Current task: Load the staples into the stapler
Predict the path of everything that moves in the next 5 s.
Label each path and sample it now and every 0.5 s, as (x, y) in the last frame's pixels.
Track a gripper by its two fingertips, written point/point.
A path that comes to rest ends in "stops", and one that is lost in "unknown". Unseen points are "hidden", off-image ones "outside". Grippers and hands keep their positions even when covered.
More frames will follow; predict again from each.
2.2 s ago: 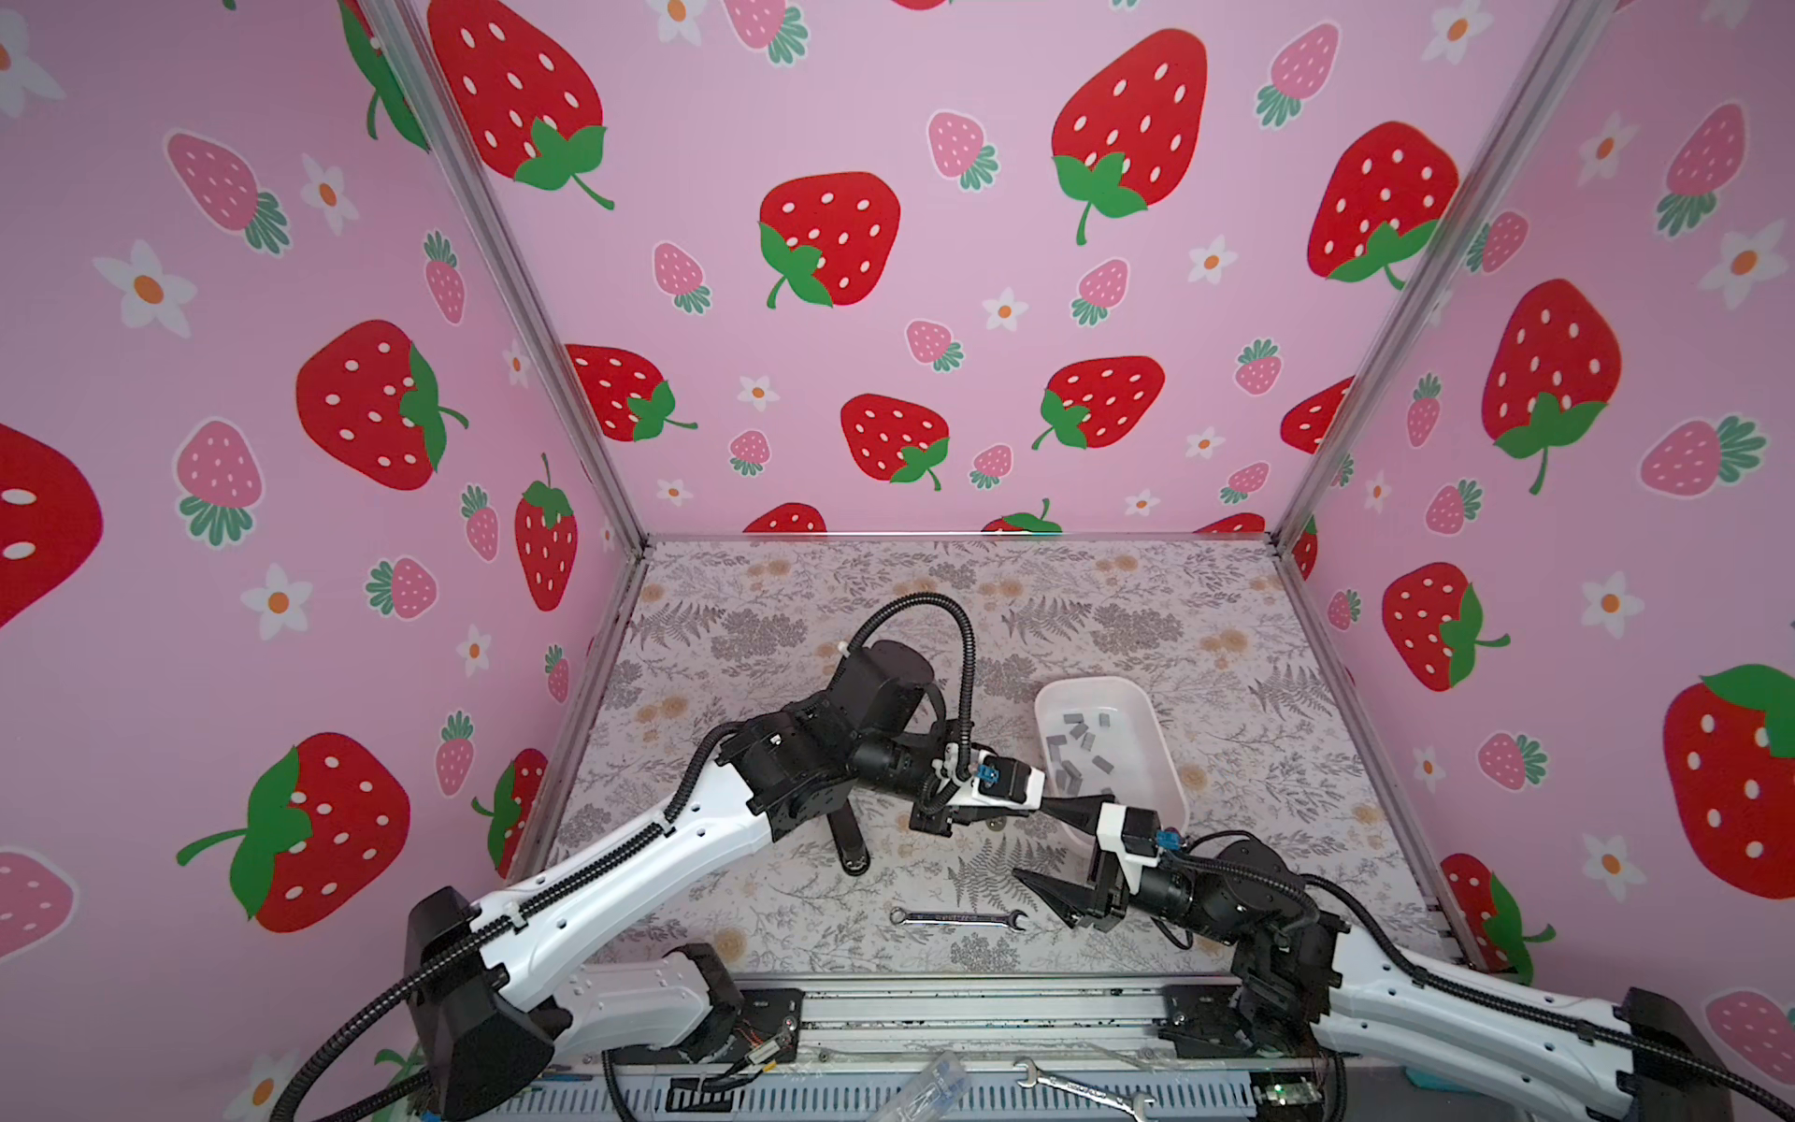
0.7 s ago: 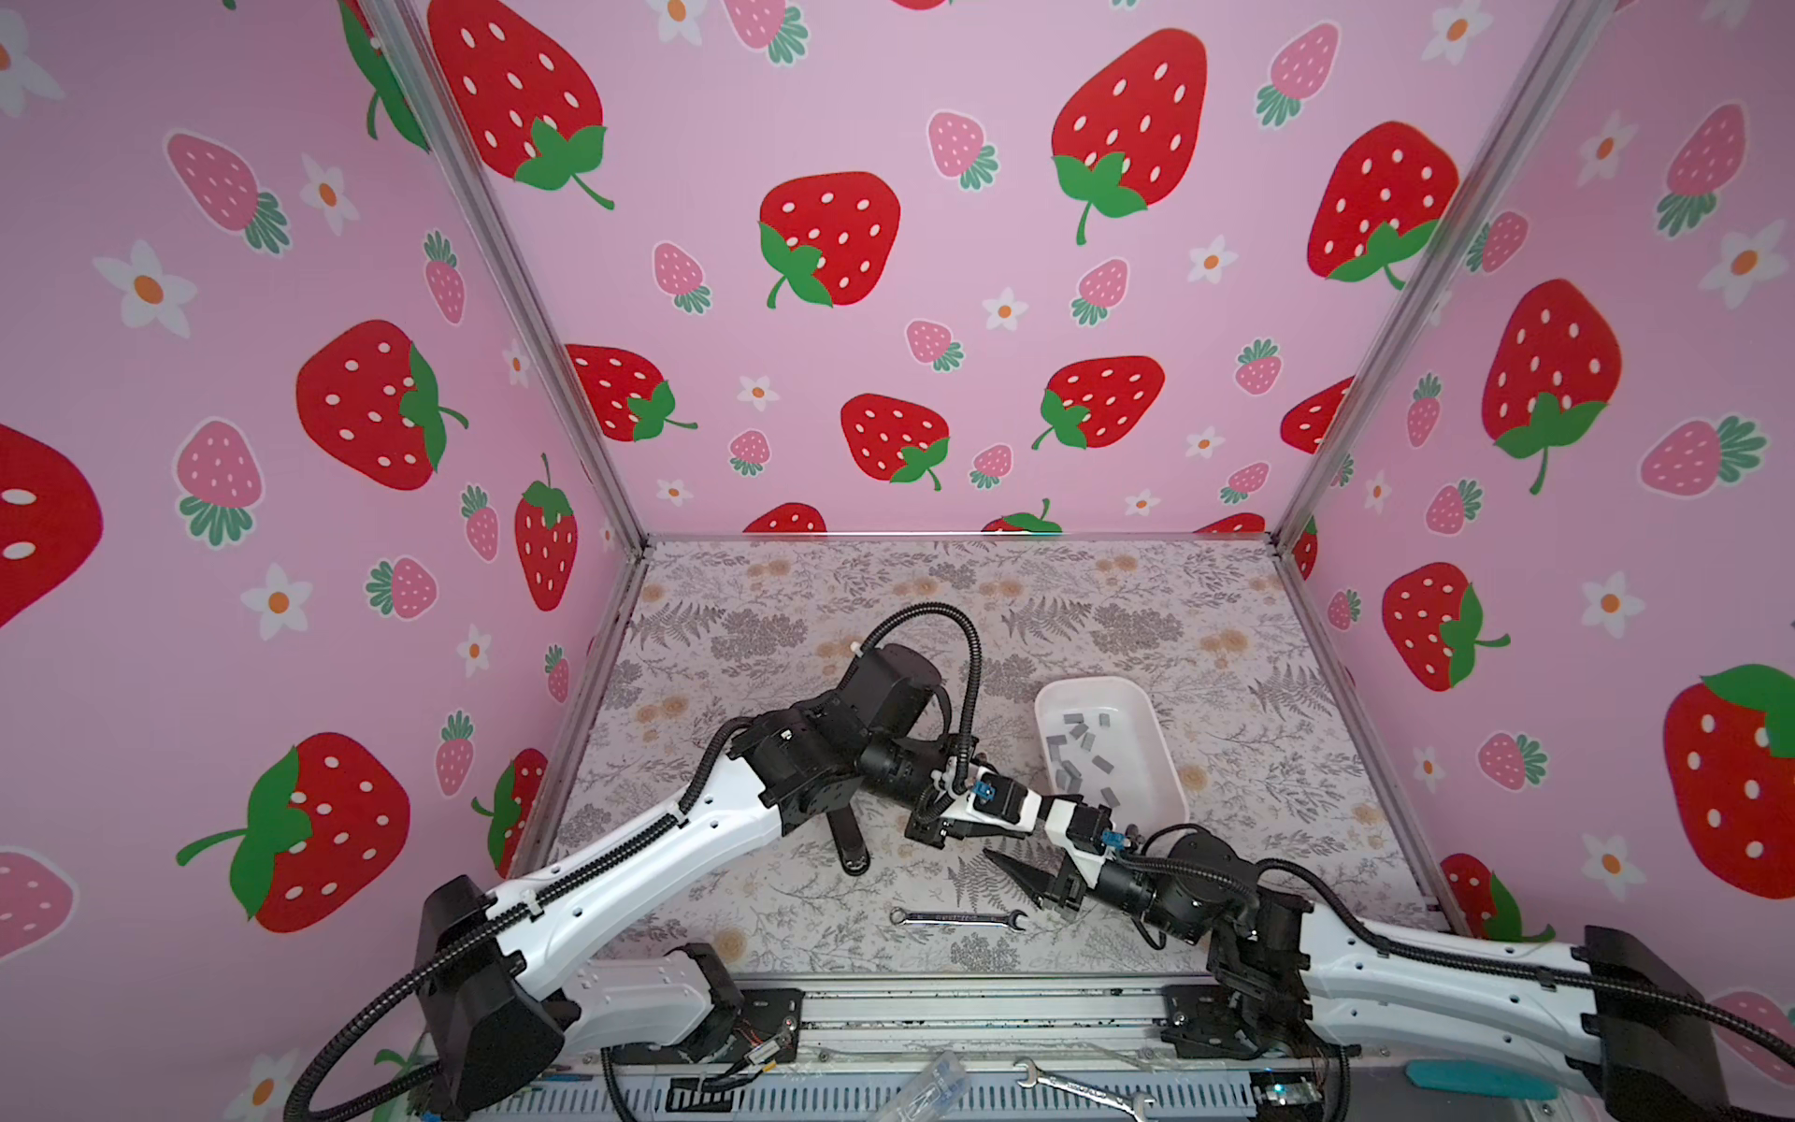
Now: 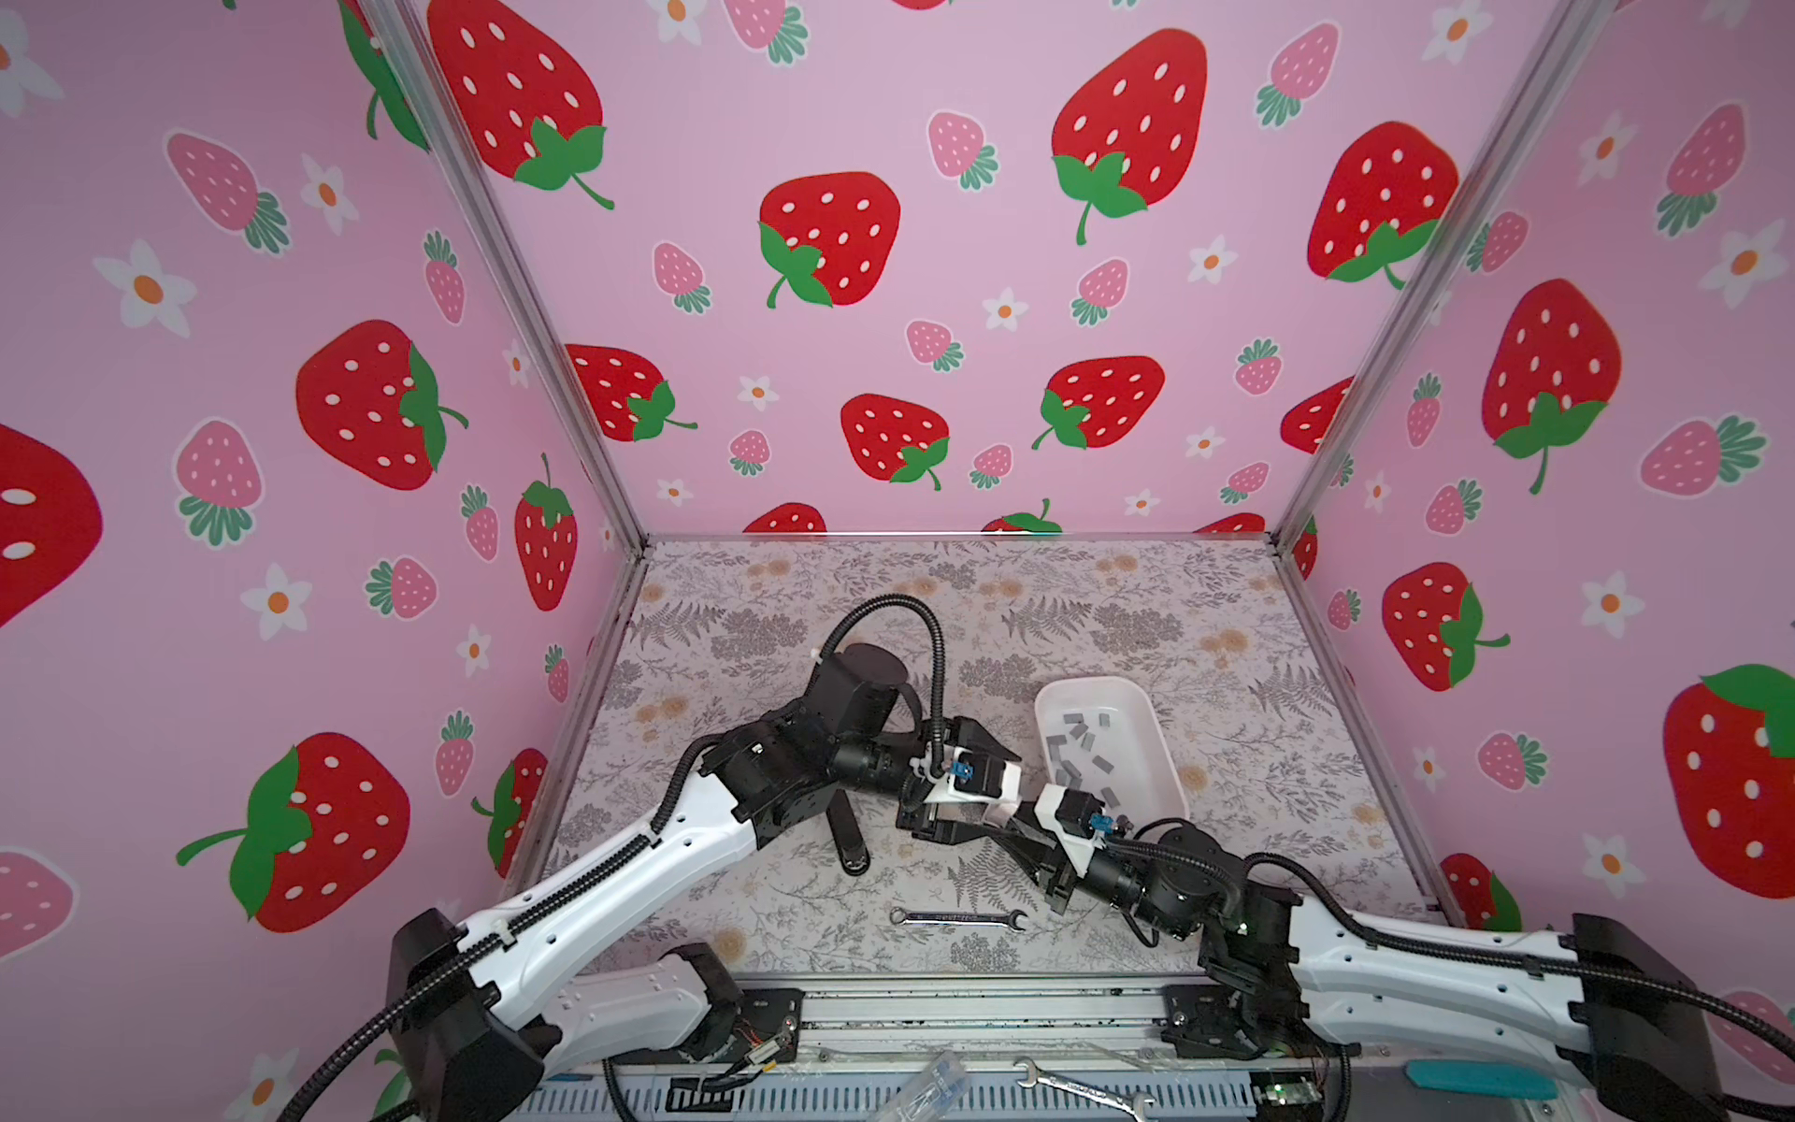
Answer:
small pink stapler: (982, 813) (948, 797) hidden hidden hidden hidden (934, 813) stops
robot's left gripper: (1017, 760)/(1007, 827) (895, 626)/(920, 682) (869, 626)/(891, 682) (877, 639)/(893, 697) (878, 642)/(893, 700) (880, 646)/(893, 701) (860, 665)/(866, 704) (842, 750)/(833, 791) (843, 817)/(820, 851) (862, 810)/(834, 843) (862, 824)/(839, 850)
robot's right gripper: (984, 829)/(994, 808) (935, 822)/(950, 810) (932, 832)/(948, 825) (936, 812)/(953, 807) (923, 815)/(939, 810) (916, 814)/(944, 806) (959, 775)/(998, 765) (1068, 660)/(1125, 662) (1075, 677)/(1135, 675) stops

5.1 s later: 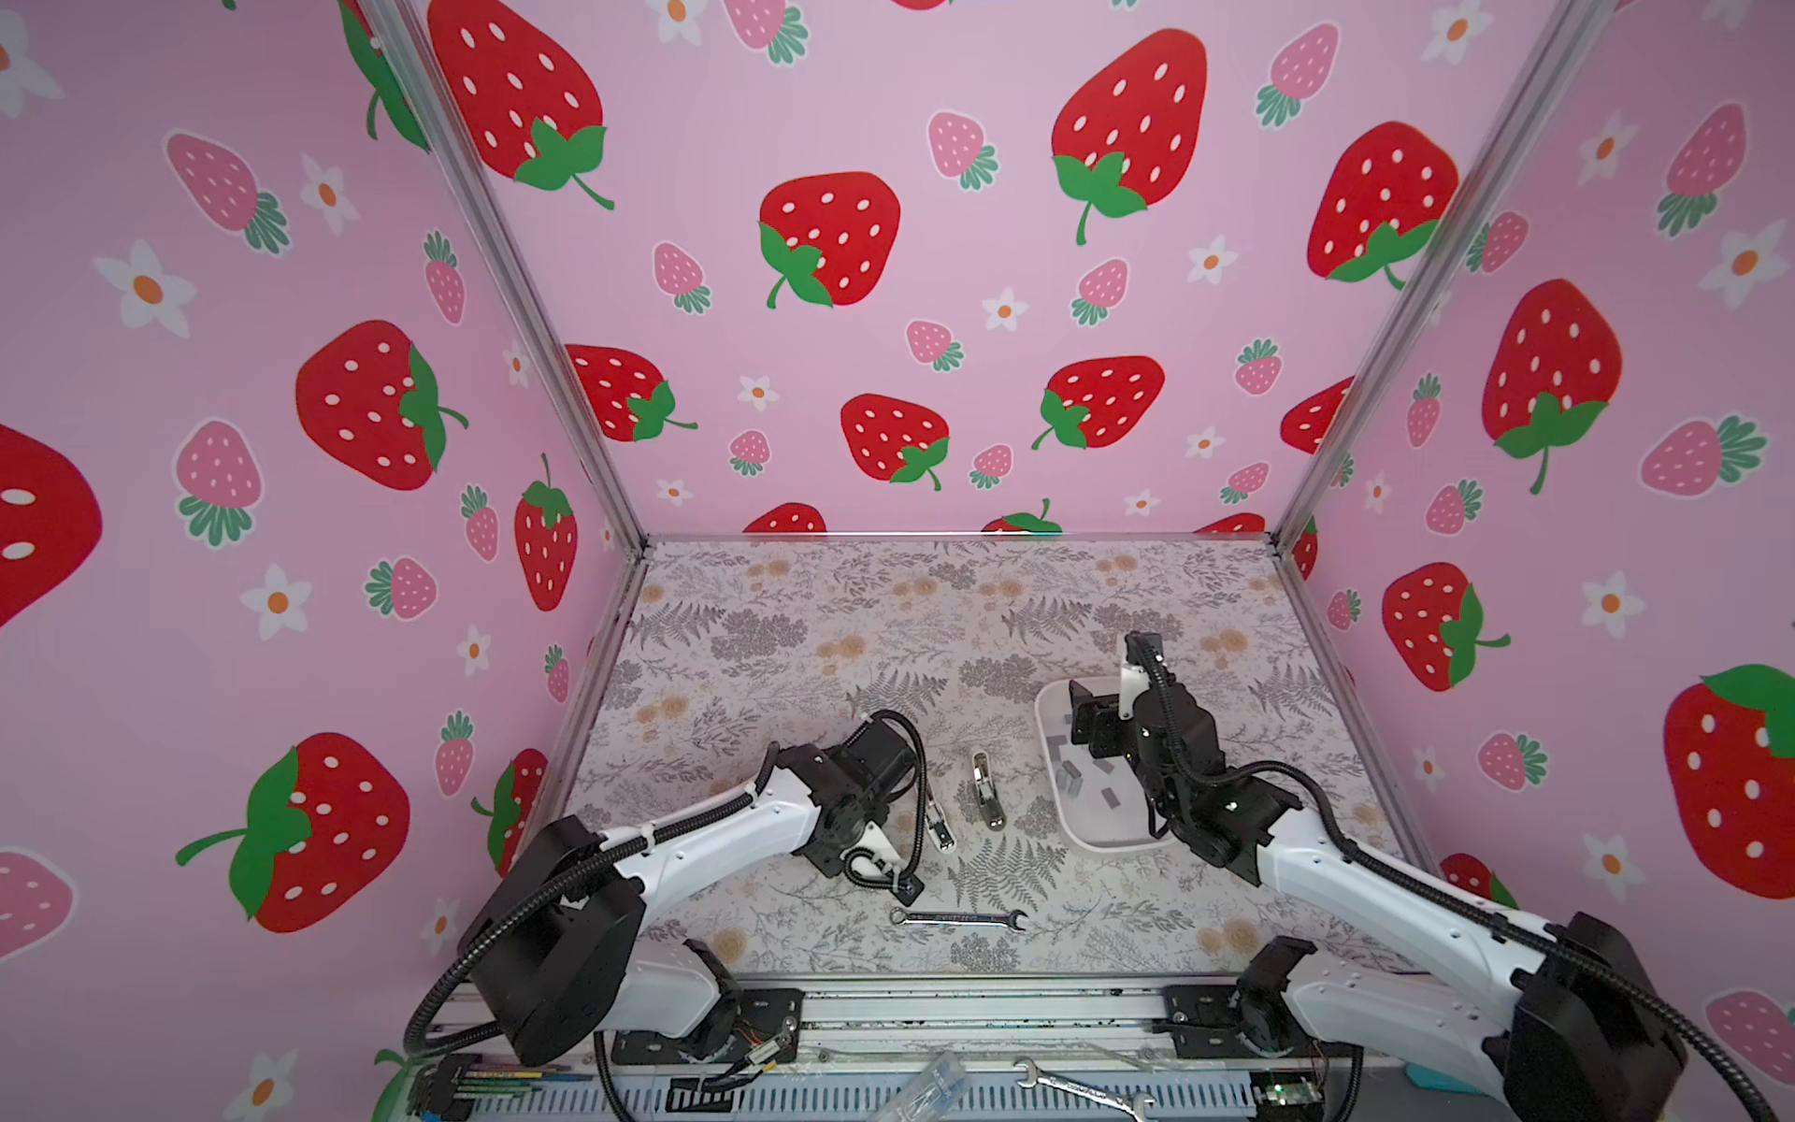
black stapler: hidden hidden hidden (900, 715) (902, 715) (908, 716) (915, 718) (923, 720) (946, 714) stops
robot's left gripper: (862, 826)/(839, 850) (856, 836)/(842, 852) (885, 777)/(876, 796) (917, 695)/(919, 718) (917, 721)/(918, 744) (949, 701)/(951, 724) (949, 687)/(954, 711) (959, 707)/(962, 731) stops
robot's right gripper: (1073, 682)/(1135, 679) (1073, 682)/(1135, 679) (1078, 677)/(1146, 677) (1090, 668)/(1161, 672) (1048, 688)/(1087, 677) (1031, 704)/(1061, 683) (978, 752)/(1005, 718) (987, 736)/(1012, 712) (987, 717)/(1003, 706) (981, 722)/(988, 717) (975, 711)/(979, 709)

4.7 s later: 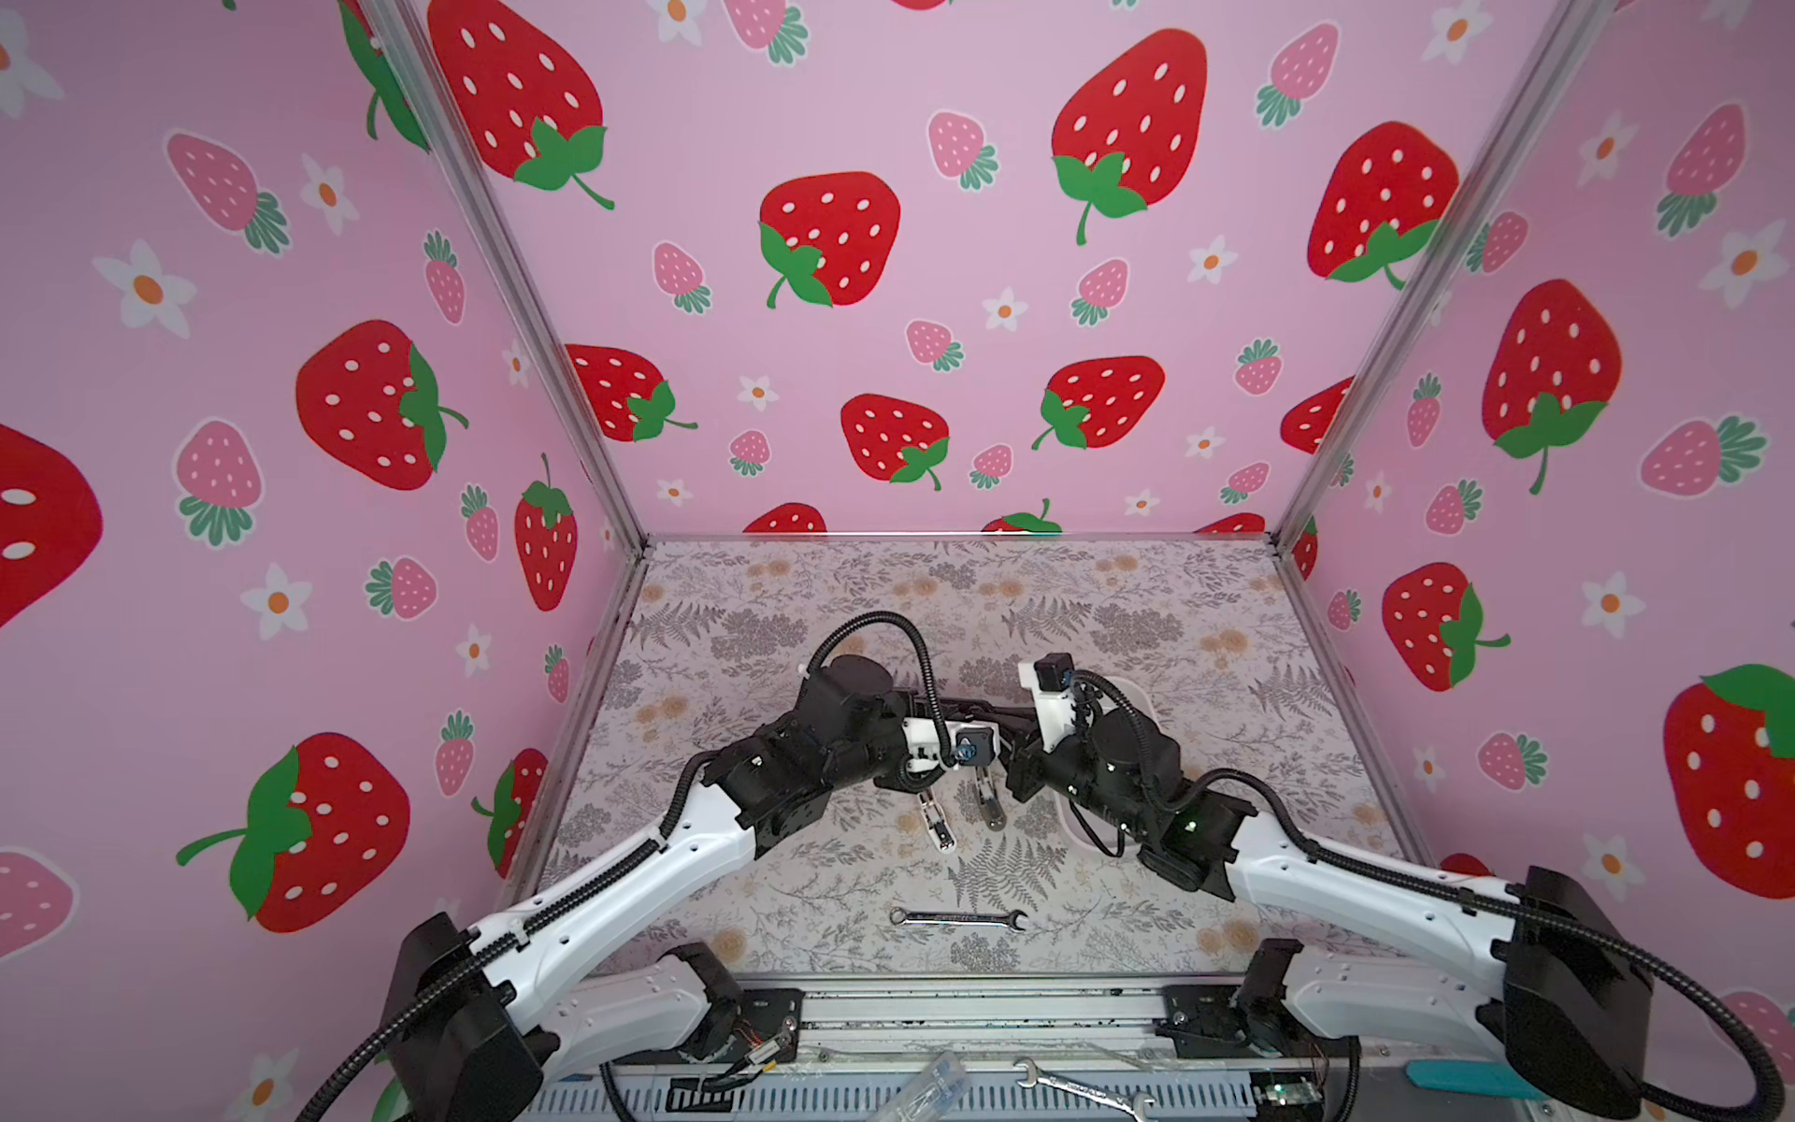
black stapler: (956, 710) (947, 705) (943, 704) (938, 704) (939, 711) (942, 741) (938, 769) (930, 781) (919, 776) stops
robot's left gripper: (958, 710)/(959, 733) (951, 707)/(953, 730) (953, 706)/(954, 730) (951, 715)/(951, 738) (943, 723)/(942, 746) (963, 717)/(963, 742) (968, 745)/(966, 770) (959, 757)/(956, 782) (951, 756)/(948, 780) (933, 747)/(931, 772) (914, 728)/(913, 754)
robot's right gripper: (978, 715)/(983, 712) (974, 709)/(978, 707) (976, 707)/(979, 705) (975, 712)/(978, 710) (990, 711)/(994, 710) (1006, 698)/(1019, 692) (1037, 703)/(1055, 688) (990, 755)/(999, 731) (953, 780)/(958, 761) (941, 781)/(946, 765) (929, 783)/(935, 763)

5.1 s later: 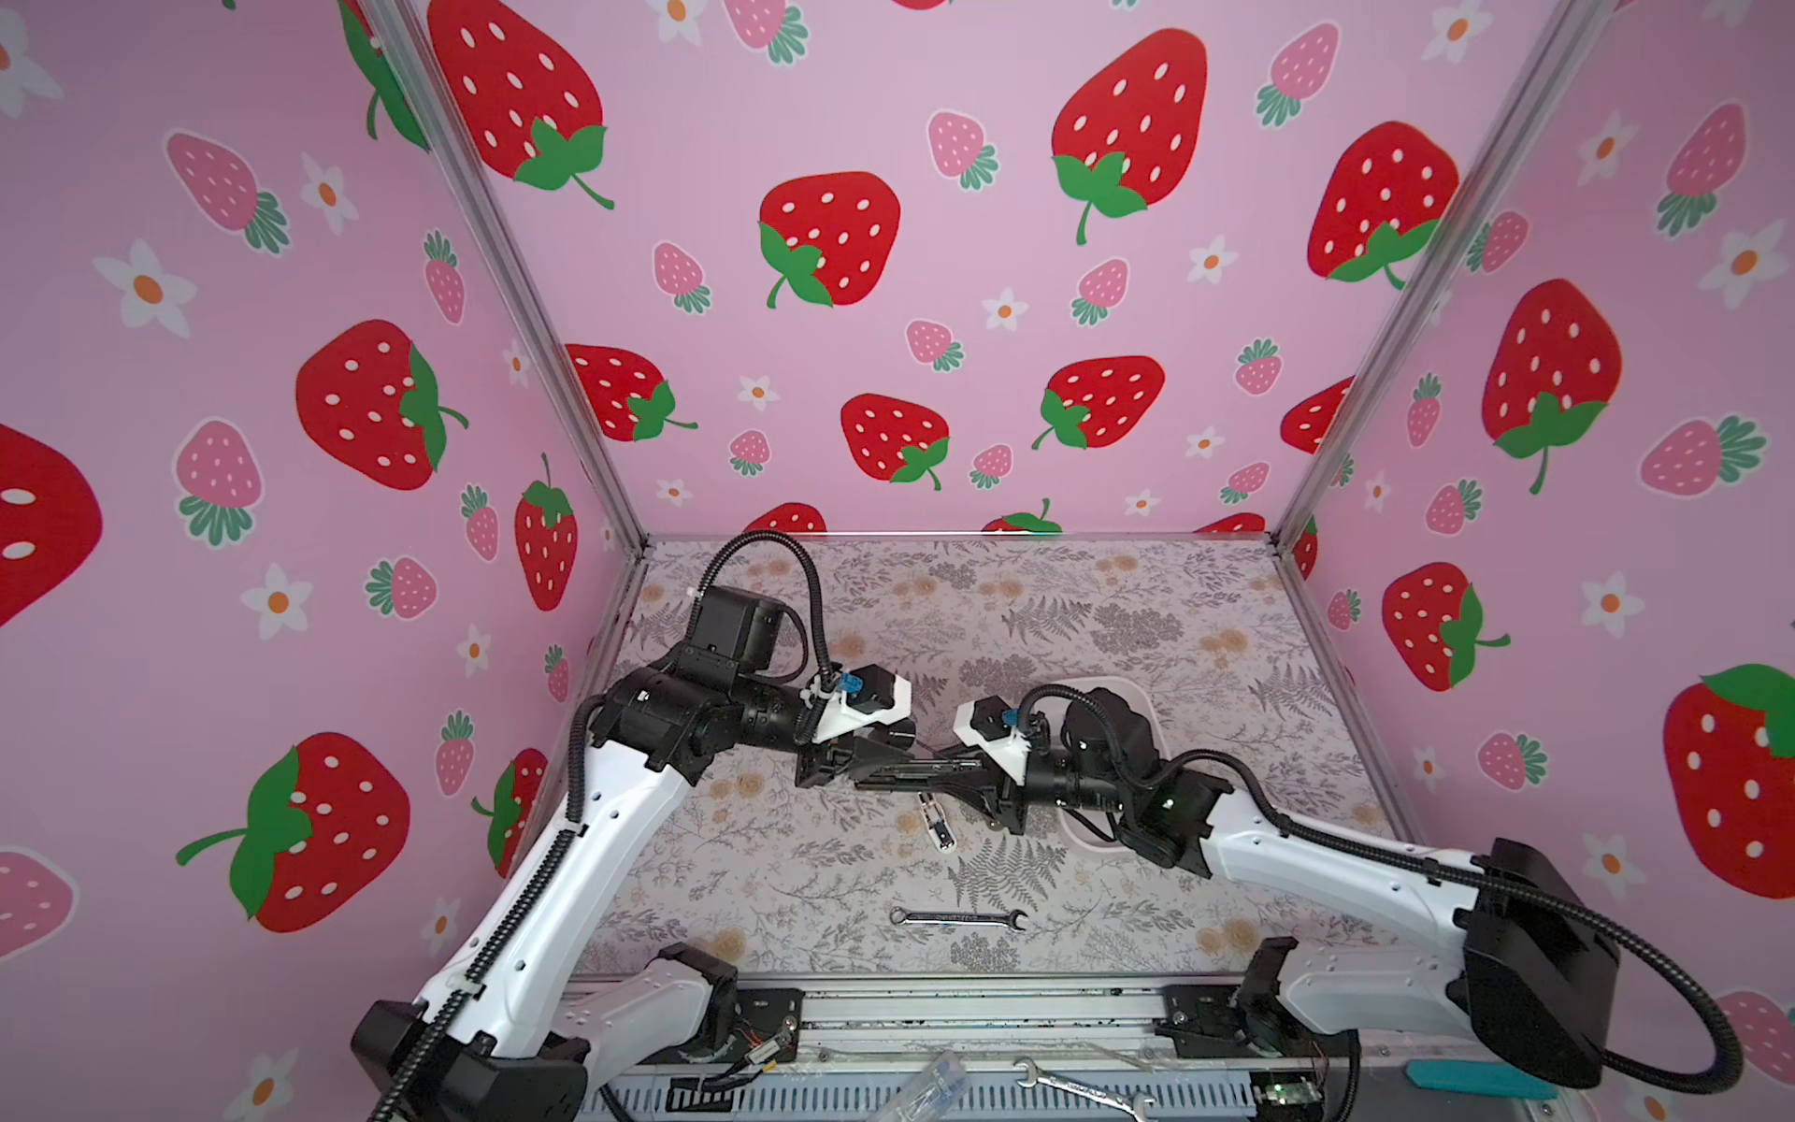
black stapler: (917, 777) (921, 780) (934, 777) (951, 758) (954, 745) (959, 733) (944, 736) (896, 765) (853, 784) stops
robot's left gripper: (912, 726)/(911, 753) (900, 716)/(900, 743) (888, 702)/(889, 731) (871, 686)/(873, 714) (854, 654)/(865, 698) (823, 618)/(853, 671) (748, 640)/(802, 629) (679, 740)/(715, 690) (664, 768)/(696, 711) stops
robot's right gripper: (928, 785)/(933, 765) (923, 786)/(925, 774) (949, 782)/(951, 770) (990, 776)/(992, 765) (1016, 774)/(1018, 763) (1023, 754)/(1027, 744) (1009, 757)/(1015, 748) (929, 810)/(938, 802) (880, 809)/(890, 804) stops

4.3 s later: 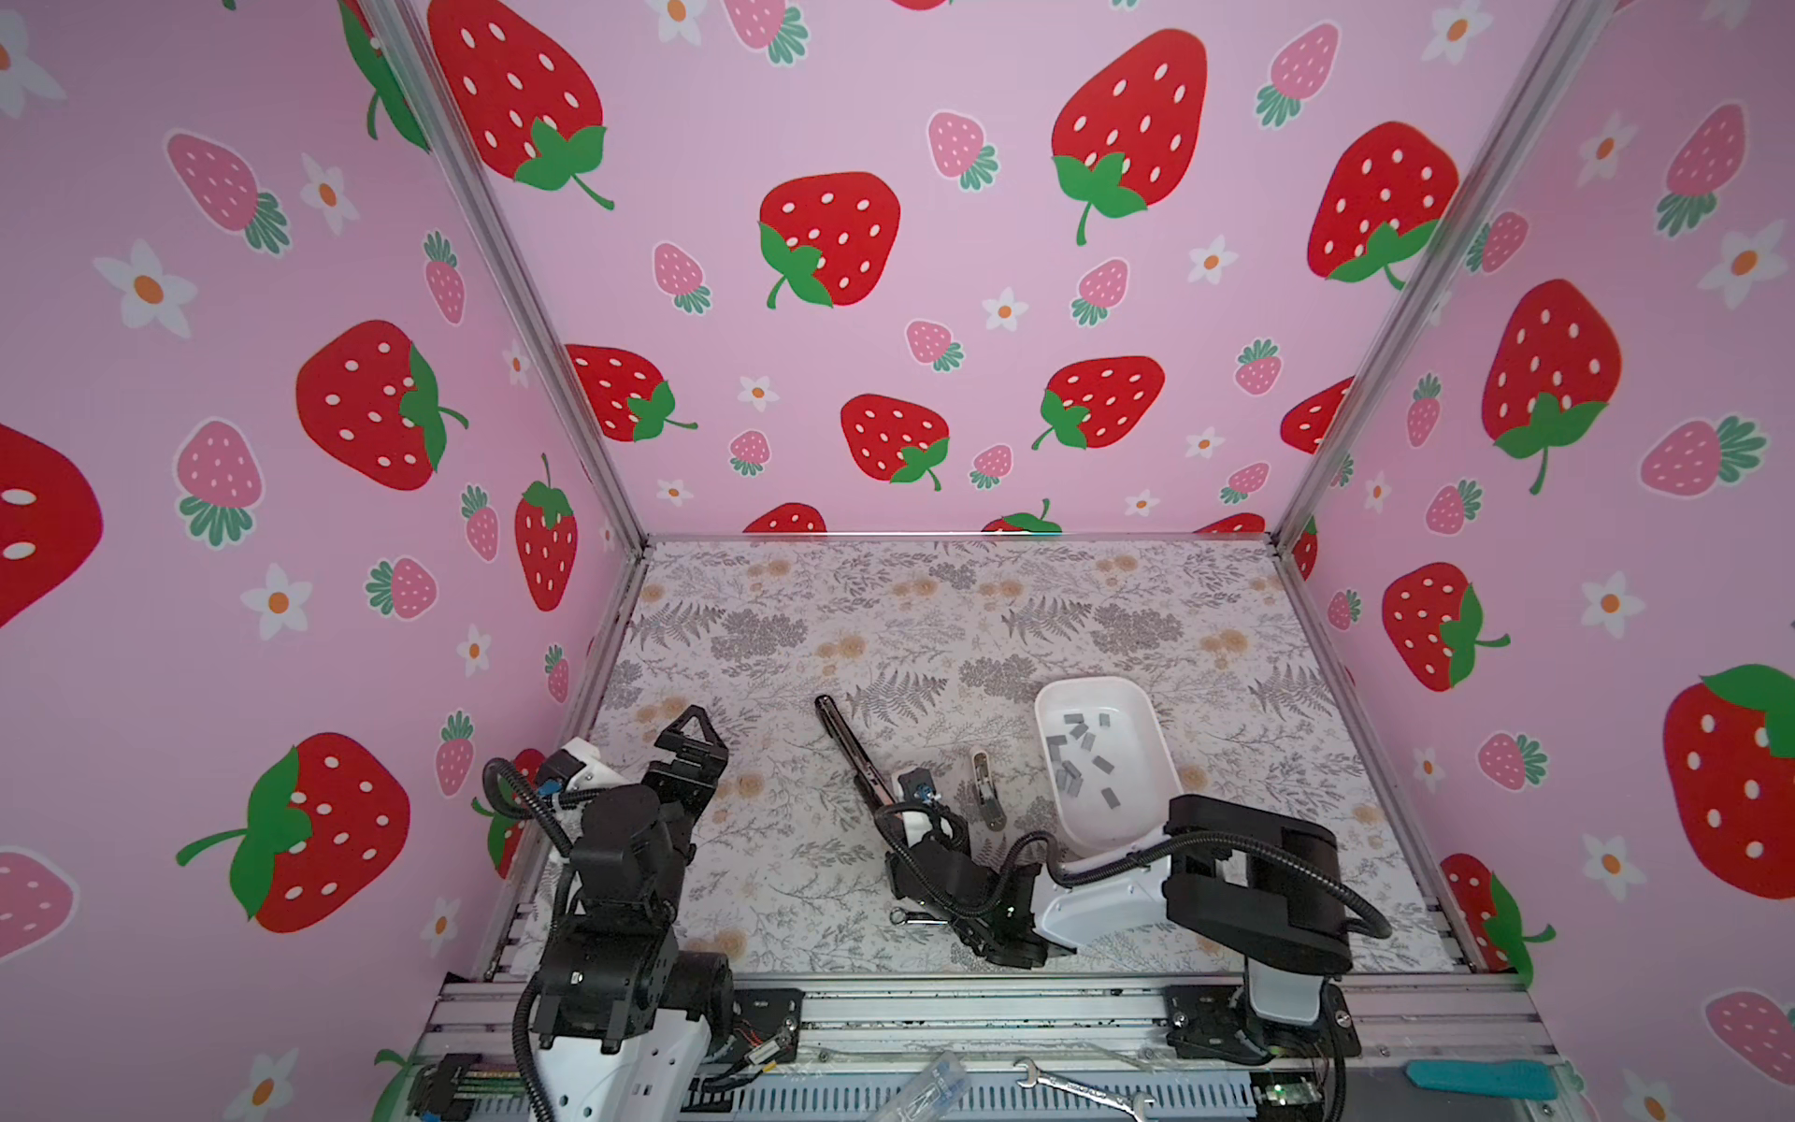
robot's left gripper: (665, 765)/(697, 710) (665, 764)/(698, 709) (666, 762)/(698, 707) (707, 731)/(745, 691) (815, 720)/(869, 705) (759, 777)/(825, 767) (749, 776)/(816, 764) (748, 793)/(813, 780) stops
robot's right gripper: (887, 814)/(897, 811) (885, 814)/(894, 811) (876, 815)/(894, 810) (888, 785)/(926, 775) (1026, 717)/(1063, 713) (1099, 694)/(1137, 694) (1100, 702)/(1124, 704) (1097, 708)/(1114, 709) stops

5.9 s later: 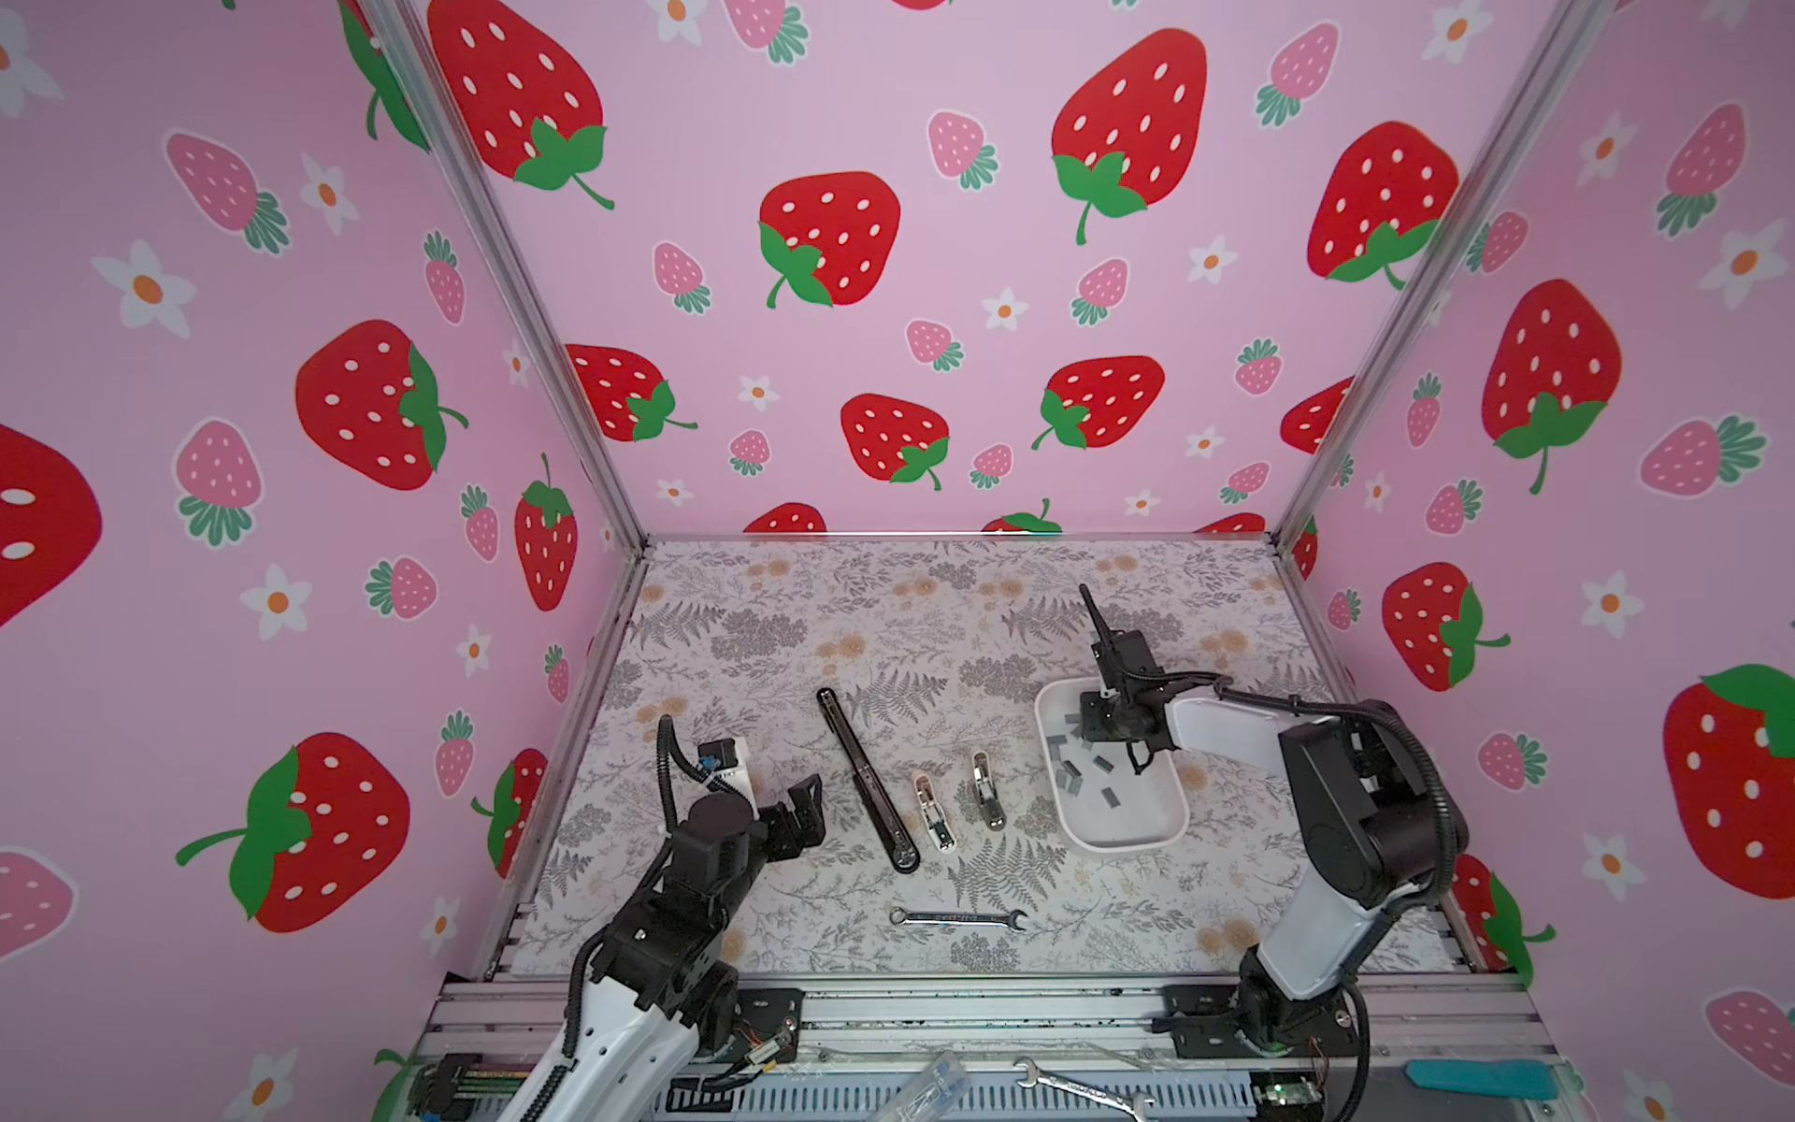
robot's right gripper: (1098, 717)/(1104, 718) (1104, 686)/(1111, 687) (1043, 715)/(1049, 715) (957, 784)/(963, 781) (904, 810)/(909, 807) (895, 804)/(901, 801) (896, 804)/(902, 801) (890, 812)/(896, 809) stops

